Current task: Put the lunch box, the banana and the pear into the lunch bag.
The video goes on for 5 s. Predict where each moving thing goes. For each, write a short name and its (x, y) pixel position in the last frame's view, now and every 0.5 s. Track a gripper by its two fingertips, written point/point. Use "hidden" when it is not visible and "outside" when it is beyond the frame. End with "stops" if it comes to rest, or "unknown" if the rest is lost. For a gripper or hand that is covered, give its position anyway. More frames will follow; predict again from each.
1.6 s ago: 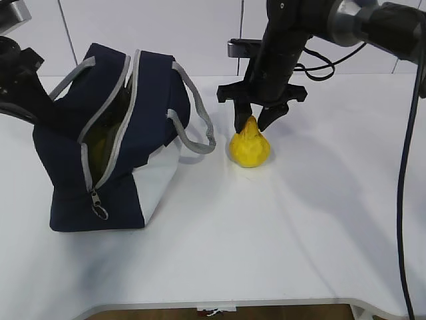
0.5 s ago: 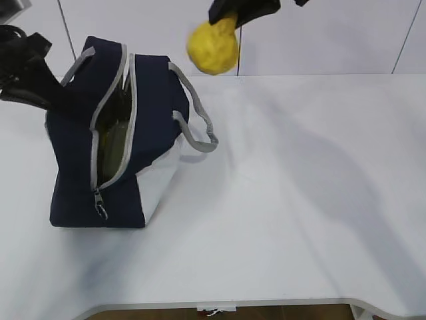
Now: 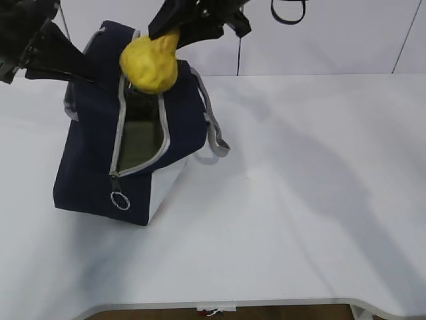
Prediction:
yellow pear: (150, 62) (144, 99) (138, 137) (138, 137) (137, 137) (155, 131) (194, 123) (210, 123) (222, 119) (227, 122) (236, 123)
navy and white zippered lunch bag: (128, 124) (128, 124) (129, 124) (129, 124) (129, 125) (153, 124) (194, 121) (202, 124) (212, 125) (220, 123) (232, 124)
robot's left gripper: (96, 77)/(97, 76) (97, 76)/(97, 76) (97, 76)/(98, 75) (96, 77)/(97, 77) (96, 78)/(96, 77) (99, 86)/(100, 86) (160, 86)/(161, 85) (175, 92)/(176, 91) (190, 100)/(190, 100) (196, 104)/(197, 104) (198, 114)/(200, 112)
robot's right gripper: (155, 34)/(169, 43) (145, 90)/(160, 98) (132, 58)/(162, 76) (170, 50)/(202, 57) (185, 105)/(210, 109) (205, 100)/(206, 100) (237, 73)/(238, 72) (246, 80)/(247, 80) (259, 77)/(260, 77) (268, 62)/(269, 62) (269, 62)/(271, 62)

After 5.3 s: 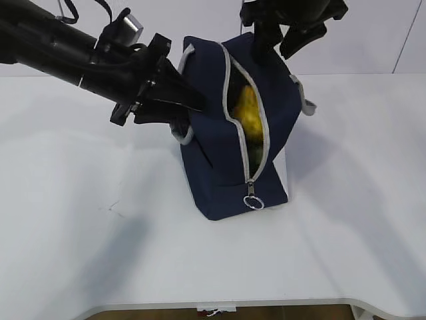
robot's left gripper: (194, 119)/(205, 106) (178, 106)/(190, 92) (112, 111)/(129, 106) (74, 115)/(93, 116) (38, 137)/(58, 143) (37, 138)/(57, 144) (38, 138)/(58, 144) (46, 140)/(66, 144) (56, 141)/(76, 143) stops
robot's right gripper: (255, 59)/(281, 56) (252, 25)/(286, 24) (269, 14)/(307, 16) (317, 78)/(358, 76) (307, 86)/(347, 84) (248, 152)/(276, 138) (267, 176)/(295, 159) (275, 217)/(301, 199) (259, 230)/(283, 211) (244, 216)/(268, 200) (240, 214)/(263, 199)

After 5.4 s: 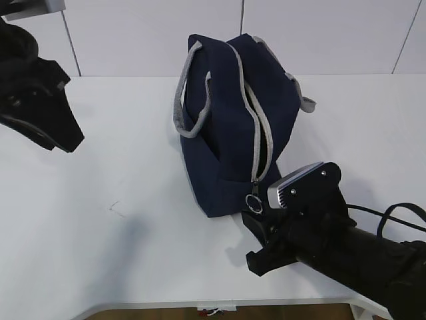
navy and white zippered lunch bag: (238, 125) (238, 125) (238, 124) (237, 123) (227, 119) (212, 117) (207, 117) (204, 117) (198, 124) (183, 135) (163, 149)
robot's left gripper: (57, 141)/(75, 143) (58, 141)/(74, 143) (58, 141)/(75, 143) (60, 141)/(76, 143) (60, 141)/(76, 143) (67, 129)/(82, 131) (120, 99)/(143, 103) (150, 101)/(165, 105) (151, 126)/(151, 126) (122, 146)/(122, 147) (87, 153)/(87, 153)
robot's right gripper: (246, 219)/(261, 210) (256, 212)/(258, 212) (261, 204)/(262, 204) (264, 161)/(265, 160) (238, 77)/(239, 76) (204, 53)/(205, 53) (196, 55)/(197, 55) (193, 55)/(194, 55) (193, 47)/(194, 47) (208, 38)/(209, 38) (228, 36)/(229, 36)

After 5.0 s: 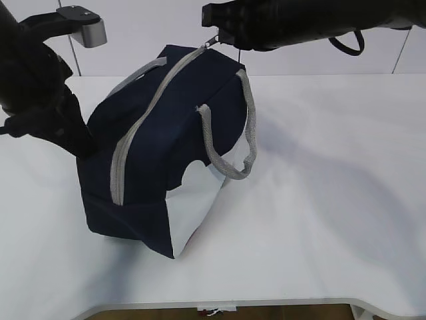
navy and white zippered lunch bag: (163, 149) (160, 151) (157, 154) (152, 155) (150, 154) (148, 151) (146, 146) (143, 146) (141, 152) (139, 152) (136, 151)
robot's left gripper: (88, 152)/(88, 152) (83, 155)/(83, 155) (74, 122)/(83, 129) (100, 48)/(120, 56) (147, 53)/(167, 56) (159, 65)/(162, 65) (156, 41)/(157, 42) (155, 69)/(155, 69) (155, 67)/(156, 67) (154, 62)/(155, 62) (161, 58)/(162, 58)
robot's right gripper: (227, 37)/(228, 37) (231, 54)/(231, 54) (223, 38)/(223, 38) (212, 37)/(213, 37) (211, 37)/(212, 37) (211, 36)/(212, 37) (216, 27)/(217, 27) (213, 38)/(214, 38) (217, 58)/(218, 59) (222, 79)/(222, 79) (224, 92)/(225, 93)

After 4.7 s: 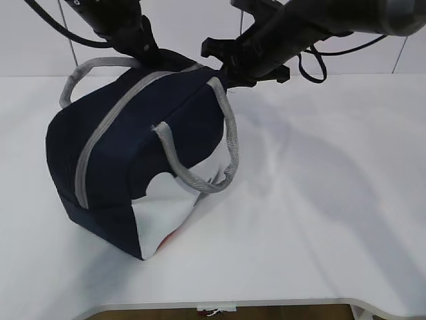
robot's left gripper: (156, 59)/(156, 59) (161, 61)/(161, 61) (161, 62)/(162, 63) (161, 64)/(161, 64) (157, 64)/(164, 68) (137, 42)/(156, 53) (101, 26)/(127, 32) (41, 40)/(68, 49) outside outside outside
robot's right gripper: (222, 87)/(223, 87) (227, 105)/(228, 105) (226, 109)/(226, 109) (224, 106)/(226, 106) (209, 70)/(231, 74) (233, 35)/(256, 37) outside outside (421, 57)/outside outside outside

